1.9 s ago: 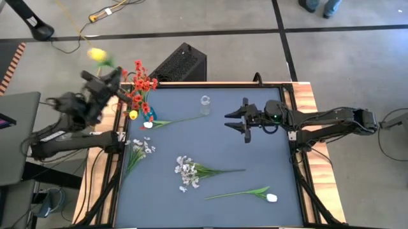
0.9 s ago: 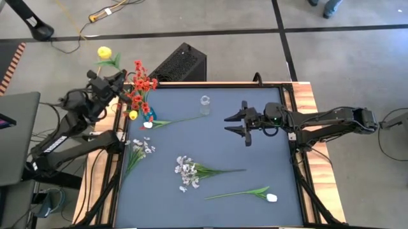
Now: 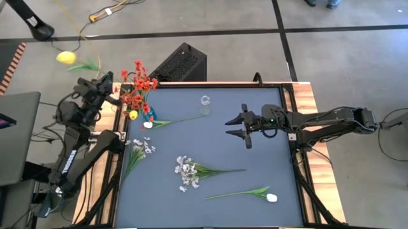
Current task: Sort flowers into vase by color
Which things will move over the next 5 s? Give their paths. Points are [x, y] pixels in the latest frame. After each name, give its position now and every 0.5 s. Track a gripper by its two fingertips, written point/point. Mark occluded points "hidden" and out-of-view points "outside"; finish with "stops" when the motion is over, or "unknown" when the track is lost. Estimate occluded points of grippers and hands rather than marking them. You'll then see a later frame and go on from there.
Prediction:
yellow tulip: [83, 66] [83, 71] [80, 70] [83, 68] [99, 69] [110, 75] [108, 75] [112, 76] [118, 77] [119, 81] [120, 86]
robot's left gripper: [112, 72]/[112, 72] [113, 77]/[113, 77] [101, 73]/[101, 73] [97, 77]/[97, 77] [120, 86]/[120, 86] [132, 91]/[132, 91] [128, 92]/[128, 92] [133, 91]/[133, 91] [136, 93]/[136, 93] [140, 97]/[140, 97] [143, 100]/[143, 100]
robot's right gripper: [225, 132]/[225, 125] [225, 133]/[225, 126] [226, 134]/[225, 127] [218, 138]/[217, 131] [217, 140]/[217, 133] [217, 141]/[217, 134] [217, 138]/[216, 131] stops

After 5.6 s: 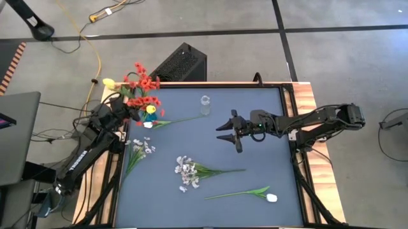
yellow tulip: [122, 91] [127, 99] [123, 99] stops
robot's left gripper: [139, 101]/[142, 102] [141, 106]/[145, 107] [136, 106]/[140, 107] [135, 118]/[139, 119] [142, 130]/[143, 133] [132, 121]/[131, 126] [144, 124]/[141, 129] [144, 131]/[138, 136] [154, 152]/[147, 157] [156, 175]/[151, 182] [169, 177]/[166, 185]
robot's right gripper: [216, 137]/[216, 130] [216, 137]/[216, 130] [215, 137]/[215, 129] [215, 137]/[215, 129] [216, 137]/[216, 130] [214, 133]/[214, 125] [220, 145]/[219, 138] [222, 153]/[221, 146] [218, 168]/[217, 161] [220, 174]/[219, 167] [221, 176]/[221, 169]

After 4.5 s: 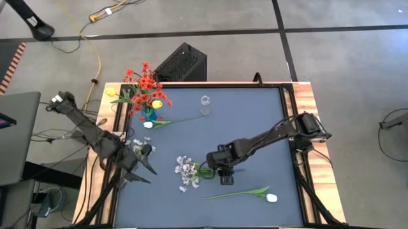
white flower bunch: [198, 172] [198, 172] [198, 170] [192, 133] [196, 77] [201, 68] [200, 67] [198, 74] [197, 83] stops
robot's left gripper: [156, 175]/[151, 182] [169, 177]/[166, 185] [182, 158]/[182, 166] [171, 152]/[170, 159] [170, 154]/[169, 162] stops
robot's right gripper: [220, 174]/[219, 167] [221, 176]/[221, 169] [221, 175]/[221, 172] [200, 151]/[200, 150] [202, 93]/[202, 92] [202, 86]/[202, 86] [202, 86]/[203, 86] [201, 93]/[203, 90] [201, 101]/[205, 95] [207, 106]/[211, 99] [208, 131]/[210, 122]

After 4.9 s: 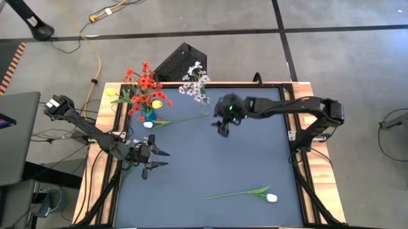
white tulip: [165, 123] [165, 123] [165, 123] [165, 123] [165, 123] [166, 124] [171, 130] [181, 135] [185, 133] [178, 138] [171, 142]
robot's left gripper: [170, 156]/[168, 163] [169, 153]/[169, 160] [169, 153]/[169, 160] [168, 151]/[169, 158] [169, 153]/[169, 160] [170, 153]/[170, 160] [169, 158]/[168, 165] [167, 158]/[166, 165] [169, 154]/[168, 162] [177, 149]/[177, 157] [183, 149]/[183, 157]
robot's right gripper: [212, 124]/[214, 116] [187, 136]/[188, 128] [169, 137]/[171, 129] [167, 129]/[170, 121] [170, 124]/[172, 116] [174, 129]/[174, 126] [180, 134]/[180, 134] [190, 144]/[190, 144] [195, 139]/[195, 139] [186, 144]/[186, 144] [179, 148]/[179, 148]

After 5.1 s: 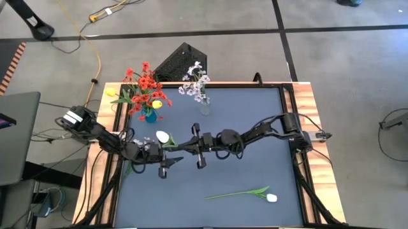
white tulip: [170, 143] [168, 145] [167, 146] [167, 146] [168, 142] [170, 139] [171, 136] [172, 134] [190, 114] [211, 89] [223, 74]
robot's left gripper: [183, 150]/[184, 157] [183, 147]/[184, 154] [183, 148]/[184, 152] [185, 153]/[185, 153] [181, 150]/[181, 150] [182, 151]/[182, 151] [181, 151]/[181, 151] [179, 148]/[180, 152] [172, 146]/[174, 153] stops
robot's right gripper: [178, 147]/[178, 147] [178, 147]/[178, 147] [177, 149]/[177, 149] [176, 151]/[176, 146] [180, 155]/[178, 145] [175, 155]/[174, 145] [175, 152]/[174, 148] [177, 146]/[176, 145] [207, 109]/[207, 108] [216, 82]/[216, 82] [214, 82]/[214, 82]

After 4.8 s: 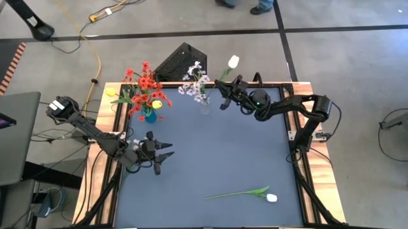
white tulip: [224, 74] [221, 74] [212, 77] [209, 81] [213, 87] stops
white flower bunch: [138, 154] [138, 154] [138, 154] [138, 154] [138, 154] [138, 154] [138, 154] [138, 154] [138, 154] [150, 157] [174, 161]
robot's left gripper: [173, 145]/[174, 152] [173, 145]/[174, 152] [173, 146]/[175, 152] [173, 146]/[174, 153] [173, 146]/[174, 153] [172, 150]/[173, 156] [148, 158]/[151, 163] [130, 168]/[134, 173] [126, 172]/[131, 176] [134, 171]/[135, 172] [165, 169]/[166, 169]
robot's right gripper: [215, 81]/[215, 81] [213, 83]/[214, 83] [205, 86]/[205, 86] [203, 90]/[204, 90] [206, 95]/[207, 93] [211, 102]/[214, 96] [210, 123]/[212, 116] [209, 138]/[209, 129] [210, 144]/[210, 135] [209, 143]/[209, 134] [211, 155]/[209, 145]

